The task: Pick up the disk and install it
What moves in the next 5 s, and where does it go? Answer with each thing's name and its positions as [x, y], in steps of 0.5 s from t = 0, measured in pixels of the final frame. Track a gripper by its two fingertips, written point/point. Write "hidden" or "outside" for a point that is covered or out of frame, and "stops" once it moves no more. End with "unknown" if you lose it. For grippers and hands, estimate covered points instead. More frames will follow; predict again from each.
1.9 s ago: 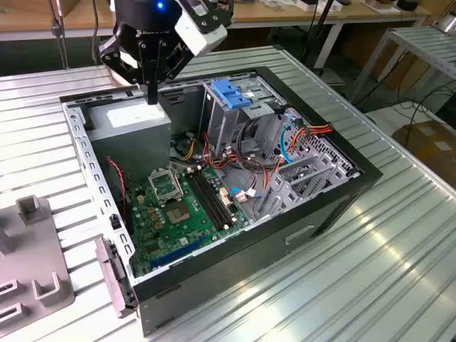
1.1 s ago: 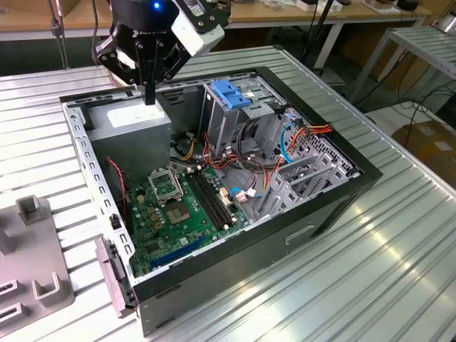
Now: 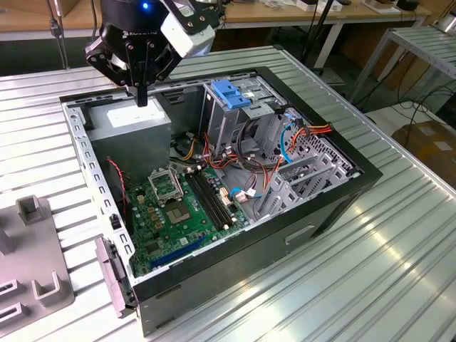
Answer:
gripper: [144, 104]/[144, 104] [141, 105]/[141, 105] [138, 105]/[138, 105] [135, 106]/[135, 106] [130, 107]/[130, 107] [127, 108]/[127, 108] [123, 109]/[122, 109] [119, 110]/[119, 110] [115, 111]/[114, 111] [110, 112]/[110, 112] [107, 112]/[106, 112]

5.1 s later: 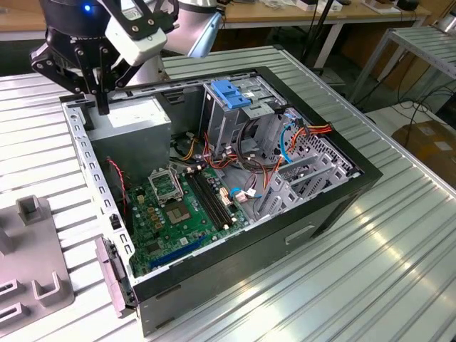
gripper: [106, 113]/[106, 113] [100, 114]/[100, 114] [95, 115]/[94, 115] [89, 116]/[89, 116] [82, 118]/[82, 118] [76, 119]/[76, 119] [71, 120]/[71, 120] [66, 121]/[66, 121] [61, 123]/[60, 123] [55, 124]/[55, 124] [47, 126]/[47, 126]

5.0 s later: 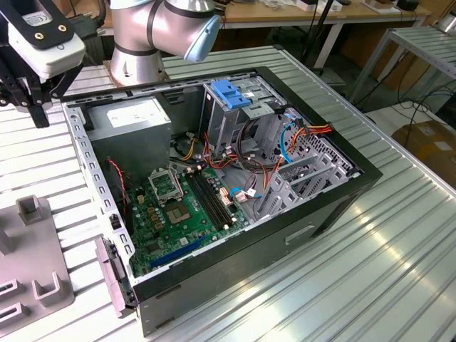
gripper: [47, 126]/[47, 126] [41, 127]/[40, 127] [33, 129]/[33, 129] [26, 130]/[26, 130] [20, 132]/[20, 132] [12, 133]/[12, 133] [4, 135]/[4, 135] outside outside outside outside

